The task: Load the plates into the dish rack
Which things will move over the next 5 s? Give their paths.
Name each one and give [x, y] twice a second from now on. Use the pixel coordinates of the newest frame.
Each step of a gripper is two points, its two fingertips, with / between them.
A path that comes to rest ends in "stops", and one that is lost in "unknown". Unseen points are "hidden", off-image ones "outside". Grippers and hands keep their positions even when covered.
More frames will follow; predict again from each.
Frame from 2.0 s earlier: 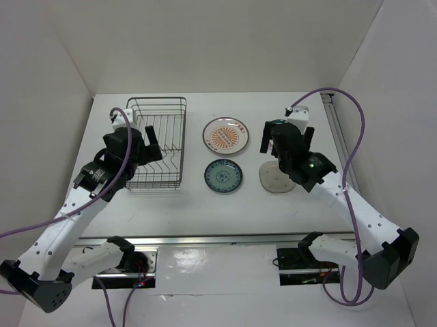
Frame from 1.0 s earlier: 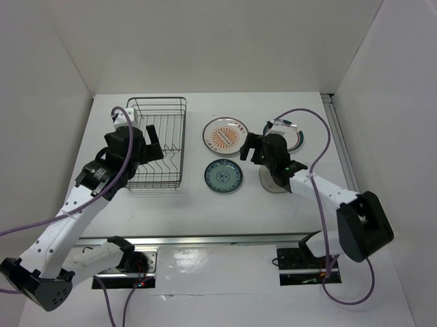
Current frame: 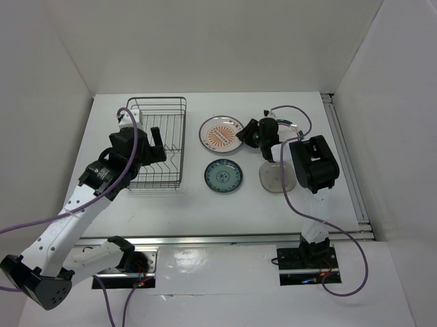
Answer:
orange sunburst plate: [222, 134] [223, 136] [220, 109] [201, 152] [200, 163] [204, 164] [161, 145] [123, 130] [117, 126] [133, 136] [137, 144]
robot's left gripper: [136, 150]/[162, 147] [138, 151]/[164, 148] [149, 152]/[174, 152] [156, 151]/[180, 152] [168, 152]/[183, 154] [185, 155]/[185, 155] [140, 143]/[140, 143] [101, 123]/[101, 123] [105, 116]/[105, 116] [117, 127]/[117, 127] [120, 135]/[120, 135]
robot's right gripper: [237, 135]/[243, 138] [243, 136]/[243, 136] [245, 105]/[245, 105] [222, 138]/[222, 138] [220, 145]/[220, 145] [217, 146]/[226, 140] [222, 144]/[235, 140] [222, 147]/[234, 142] stops

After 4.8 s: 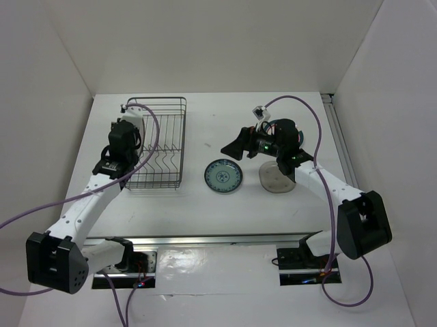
small blue patterned plate: [223, 176] [223, 176] [223, 176] [223, 176] [223, 176] [218, 177] [217, 172] [216, 152] [212, 146] [197, 139] [145, 116]
robot's left gripper: [121, 131]/[121, 131] [119, 138]/[121, 138] [110, 139]/[135, 139] [124, 122]/[151, 123] [150, 126]/[173, 131] [151, 127]/[174, 133] [153, 127]/[175, 133] [172, 134]/[190, 140] [186, 140]/[199, 145] [190, 142]/[190, 142] [131, 119]/[131, 119]
robot's right gripper: [222, 149]/[234, 145] [222, 150]/[233, 145] [225, 151]/[239, 148] [238, 169]/[256, 169] [234, 189]/[250, 192] [232, 179]/[237, 180] [232, 175]/[232, 175] [238, 139]/[238, 139] [233, 143]/[233, 143] [224, 147]/[240, 145] [228, 149]/[246, 147]

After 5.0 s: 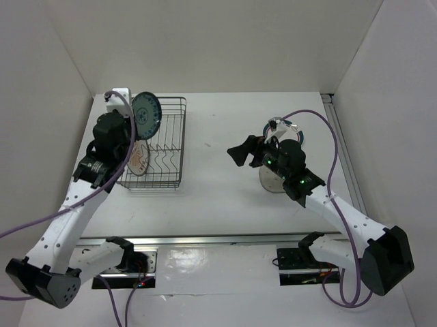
small blue patterned plate: [145, 116] [148, 134] [150, 141] [153, 143] [150, 142] [153, 145] [156, 151] stops
white plate with green and red rim: [283, 136] [283, 136] [283, 136] [283, 136] [283, 136] [283, 136] [283, 136] [283, 136] [283, 136] [280, 134] [272, 133]
robot's left gripper: [131, 119]/[131, 119] [128, 131]/[128, 131] [135, 139]/[135, 139] [139, 141]/[139, 141] [136, 140]/[136, 140] [137, 143]/[137, 143] [131, 144]/[151, 145] [135, 132]/[161, 132] [146, 133]/[171, 134] [148, 133]/[173, 135] [151, 134]/[175, 136]
robot's right gripper: [228, 149]/[246, 147] [231, 149]/[249, 146] [235, 147]/[253, 145] [237, 146]/[254, 143] [237, 146]/[254, 144] [236, 147]/[253, 145] [242, 144]/[260, 144] [309, 136]/[324, 151] [296, 142]/[307, 155] [295, 133]/[300, 139] [294, 138]/[294, 138]

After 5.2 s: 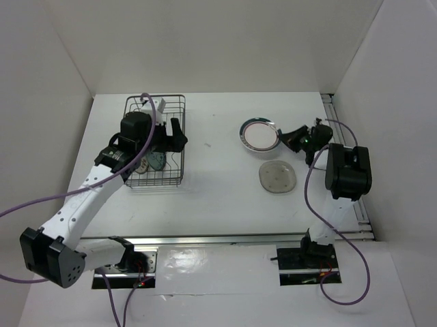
white plate with green and red rim: [260, 135] [209, 130] [206, 140] [194, 138] [155, 134] [146, 138] [151, 139] [151, 137] [152, 137] [157, 142] [163, 146]
robot's left gripper: [165, 137]/[186, 139] [173, 139]/[194, 141] [177, 138]/[194, 139] [185, 139]/[185, 139] [141, 134]/[141, 134] [136, 137]/[136, 137] [142, 137]/[142, 137] [141, 135]/[141, 135] [142, 134]/[142, 134] [144, 138]/[149, 138] [139, 133]/[158, 132]
robot's right gripper: [278, 136]/[278, 136] [228, 121]/[228, 121] [224, 127]/[224, 127] [212, 134]/[219, 131] [215, 136]/[227, 134] [221, 139]/[233, 137] [224, 138]/[235, 136] [224, 138]/[235, 136] [224, 138]/[235, 136] [225, 140]/[236, 138] [243, 132]/[261, 134]

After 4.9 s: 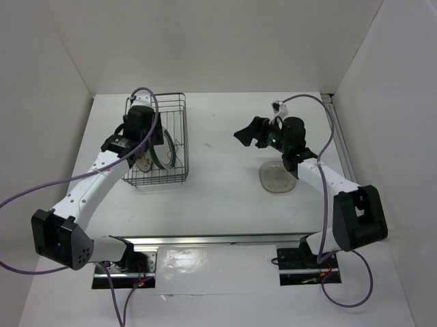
translucent gray glass plate: [277, 176] [277, 176] [277, 176] [275, 175] [264, 167] [239, 155] [215, 159] [211, 154] [179, 129] [164, 126] [164, 125]
robot's left gripper: [140, 135]/[158, 134] [139, 126]/[163, 125] [151, 129]/[174, 131] [152, 130]/[174, 132] [158, 131]/[180, 134] [181, 138]/[197, 142] [190, 143]/[203, 146] [196, 147]/[197, 147] [160, 125]/[160, 125] [148, 125]/[148, 125] [149, 120]/[149, 120]
robot's right gripper: [235, 133]/[251, 133] [282, 149]/[299, 160] [286, 167]/[302, 179] [289, 181]/[291, 183] [283, 174]/[283, 174] [248, 160]/[248, 160] [230, 155]/[230, 155] [225, 151]/[234, 147] [226, 152]/[241, 147] [229, 157]/[244, 152] [232, 159]/[247, 153]

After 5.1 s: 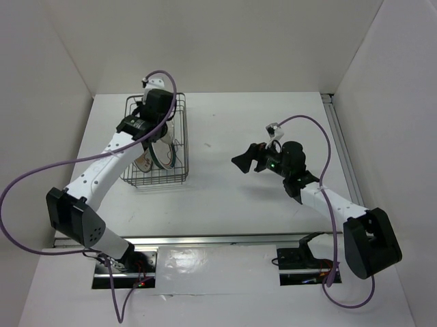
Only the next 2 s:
translucent gray glass plate: [164, 125] [171, 130] [173, 137] [175, 144] [175, 149]
robot's left gripper: [150, 119]/[151, 119] [153, 122]/[153, 122] [155, 129]/[156, 129] [155, 132]/[167, 134] [147, 120]/[175, 123]
robot's right gripper: [232, 158]/[248, 153] [233, 159]/[248, 154] [235, 158]/[250, 154] [238, 158]/[252, 154] [247, 147]/[267, 146]

